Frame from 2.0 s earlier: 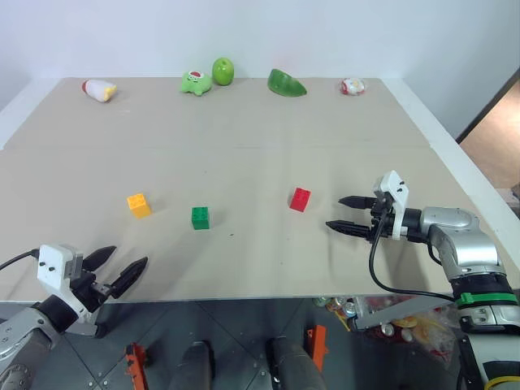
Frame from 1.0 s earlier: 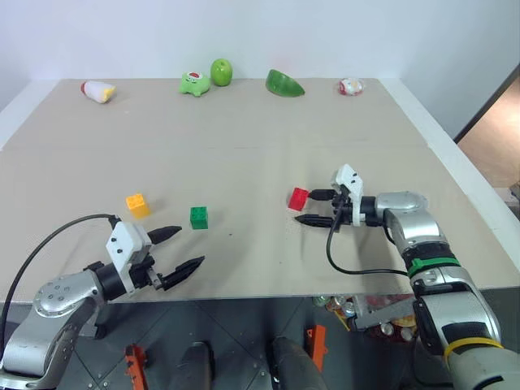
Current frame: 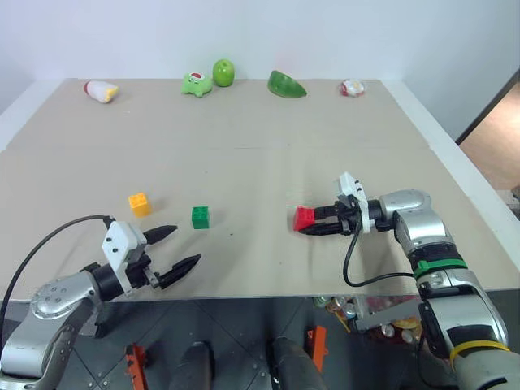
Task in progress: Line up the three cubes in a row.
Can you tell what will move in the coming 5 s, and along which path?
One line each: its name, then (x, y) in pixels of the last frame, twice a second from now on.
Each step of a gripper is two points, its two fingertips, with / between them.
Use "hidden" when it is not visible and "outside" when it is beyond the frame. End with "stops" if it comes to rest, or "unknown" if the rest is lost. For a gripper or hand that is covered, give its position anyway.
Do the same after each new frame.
red cube block: (304, 219) (292, 231) (287, 233) stops
green cube block: (199, 218) (199, 218) (199, 218) (199, 218) (199, 218) (202, 221) (223, 230) (232, 230) (240, 229) stops
left gripper: (178, 227)/(201, 254) (169, 229)/(193, 256) (150, 225)/(174, 250) (165, 209)/(184, 235) (189, 205)/(201, 230) (200, 216)/(210, 231) (220, 224)/(230, 240) (229, 224)/(238, 240) (237, 224)/(245, 240) (235, 224)/(244, 240) (233, 225)/(241, 240)
right gripper: (308, 214)/(298, 231) (290, 221)/(287, 245) (308, 198)/(308, 231) (312, 186)/(312, 222) (309, 189)/(307, 228) (312, 188)/(308, 225) (318, 188)/(311, 222) (323, 193)/(315, 226) (329, 198)/(319, 229) (326, 197)/(316, 228) (321, 196)/(312, 226)

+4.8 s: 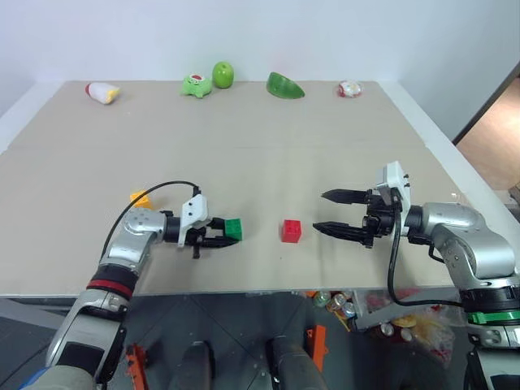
yellow cube block: (136, 206) (136, 206) (136, 206) (136, 206) (136, 206) (136, 206) (136, 206) (133, 206) (134, 204) (159, 208) (188, 224)
left gripper: (230, 225)/(239, 241) (237, 224)/(245, 240) (198, 228)/(203, 254) (142, 216)/(161, 235) (110, 215)/(137, 228) (120, 210)/(143, 225) (122, 204)/(143, 219) (126, 200)/(148, 214) (131, 198)/(153, 209) (155, 206)/(173, 215) (185, 220)/(202, 234)
right gripper: (321, 195)/(312, 225) (322, 197)/(313, 228) (324, 188)/(314, 218) (291, 177)/(282, 210) (265, 179)/(259, 214) (266, 183)/(261, 220) (259, 191)/(255, 231) (260, 191)/(255, 230) (261, 189)/(255, 228) (278, 189)/(272, 225) (304, 191)/(298, 223)

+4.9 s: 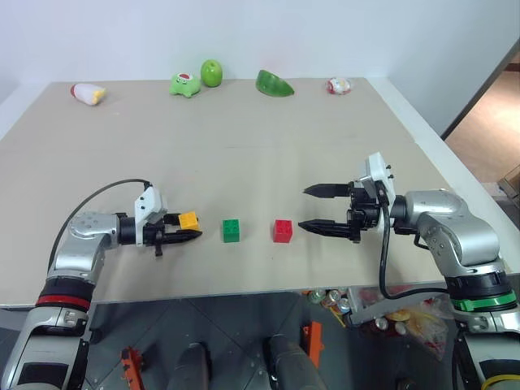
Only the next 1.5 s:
left gripper: (186, 219)/(202, 232) (183, 222)/(199, 238) (187, 222)/(199, 244) (196, 221)/(201, 250)

